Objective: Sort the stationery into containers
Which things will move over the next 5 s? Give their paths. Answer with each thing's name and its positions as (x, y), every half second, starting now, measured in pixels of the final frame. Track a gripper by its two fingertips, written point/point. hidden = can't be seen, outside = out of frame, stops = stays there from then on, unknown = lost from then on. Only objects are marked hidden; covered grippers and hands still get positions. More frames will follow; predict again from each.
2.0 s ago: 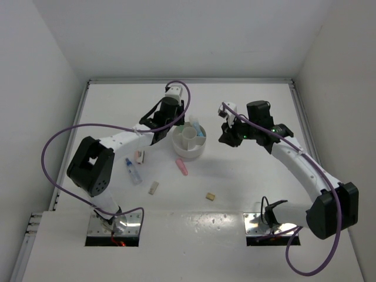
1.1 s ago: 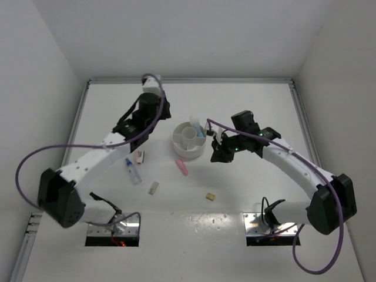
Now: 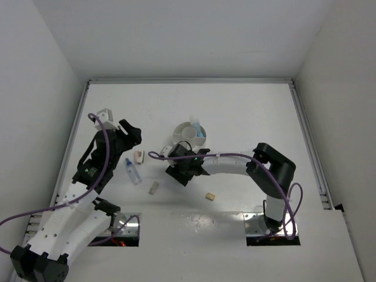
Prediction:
pink highlighter: hidden hidden hidden hidden (173, 159) (165, 138) (168, 137) (167, 135) (162, 135) (158, 136) (157, 136)
robot's left gripper: (126, 134)/(139, 129) (126, 134)/(139, 129) (126, 134)/(139, 129) (126, 134)/(139, 129) (127, 134)/(140, 129) (135, 133)/(147, 128) (149, 138)/(153, 130) (150, 134)/(153, 127) (152, 132)/(153, 128) stops
robot's right gripper: (180, 181)/(186, 172) (181, 173)/(187, 165) (181, 173)/(188, 164) (181, 172)/(185, 167) (181, 171)/(182, 169) (173, 140)/(175, 137) (175, 139)/(177, 136) (174, 142)/(175, 138) (165, 140)/(166, 137) stops

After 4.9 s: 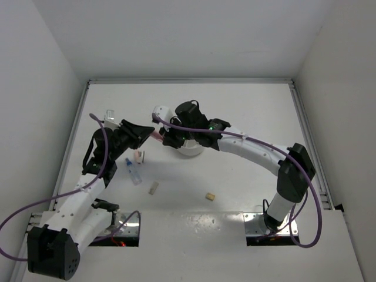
pink highlighter: (157, 136) (155, 136) (164, 119) (185, 116) (182, 122) (187, 123) stops
robot's left gripper: (152, 130)/(153, 128) (152, 129)/(153, 128) (158, 110)/(160, 109) (183, 105)/(186, 105) (179, 110)/(181, 110) (176, 112)/(184, 112) (146, 104)/(157, 104) (137, 120)/(149, 120) (133, 120)/(146, 119) stops
robot's right gripper: (164, 142)/(165, 139) (161, 145)/(166, 136) (185, 129)/(185, 128) (216, 122)/(216, 122) (219, 120)/(219, 119) (213, 130)/(216, 127) (213, 175)/(213, 167) (211, 201)/(211, 191) (208, 202)/(209, 191) (210, 197)/(211, 188) (213, 196)/(213, 192)

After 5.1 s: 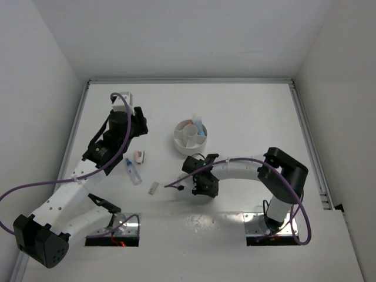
robot's left gripper: (132, 119)/(145, 119) (132, 119)/(145, 119) (133, 120)/(146, 119) (134, 120)/(147, 119) (134, 120)/(147, 119) (134, 120)/(147, 119) (147, 122)/(147, 122) (101, 133)/(120, 122) (92, 133)/(110, 120) (85, 134)/(103, 119) (85, 134)/(103, 119)
robot's right gripper: (213, 195)/(213, 192) (191, 146)/(192, 143) (195, 132)/(197, 130) (197, 139)/(199, 137) (199, 145)/(201, 143) (197, 144)/(201, 137) (197, 139)/(197, 138) (178, 175)/(171, 161) (165, 183)/(157, 172) (158, 188)/(150, 181) (159, 189)/(153, 183)

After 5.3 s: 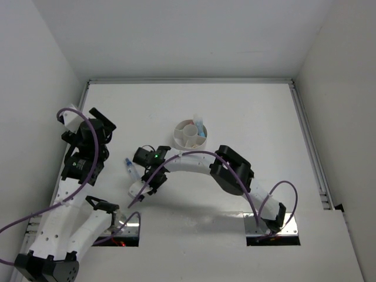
robot's left gripper: (85, 134)/(103, 119) (86, 133)/(104, 119) (88, 133)/(106, 118) (89, 132)/(107, 118) (89, 132)/(107, 118) (89, 132)/(107, 118) (127, 137)/(136, 132) (133, 150)/(144, 145) (131, 155)/(145, 149) (136, 159)/(146, 157) (139, 157)/(146, 156)
robot's right gripper: (157, 186)/(154, 184) (173, 168)/(171, 166) (194, 146)/(193, 143) (203, 136)/(202, 133) (203, 138)/(202, 135) (203, 142)/(198, 132) (197, 130)/(202, 115) (197, 143)/(206, 126) stops

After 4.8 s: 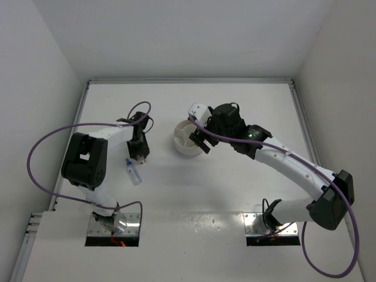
small pink and white stapler: (140, 157) (154, 143) (179, 120) (179, 123) (179, 125) (179, 127) stops
robot's left gripper: (138, 159)/(145, 157) (154, 140)/(161, 139) (176, 125)/(182, 125) (178, 125)/(183, 127) (178, 126)/(184, 129) (177, 129)/(182, 131) (178, 130)/(183, 132) (177, 131)/(184, 133) (176, 130)/(183, 132) stops
robot's right gripper: (196, 142)/(206, 125) (201, 138)/(202, 135) (202, 137)/(202, 137) stops

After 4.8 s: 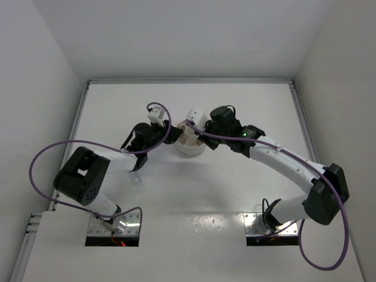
small pink and white stapler: (181, 130) (181, 127) (181, 133) (181, 136) stops
clear bottle with blue cap: (133, 172) (133, 172) (133, 172) (133, 172) (133, 172) (133, 172) (140, 164) (156, 145) (182, 119) (193, 109) (194, 113)
robot's left gripper: (177, 128)/(182, 130) (177, 126)/(182, 128) (177, 131)/(182, 132) (174, 126)/(178, 127) (134, 141)/(149, 128) (118, 174)/(131, 162) (131, 169)/(134, 167) (155, 136)/(161, 135) (184, 112)/(189, 114) (195, 105)/(199, 108) (196, 111)/(200, 113)

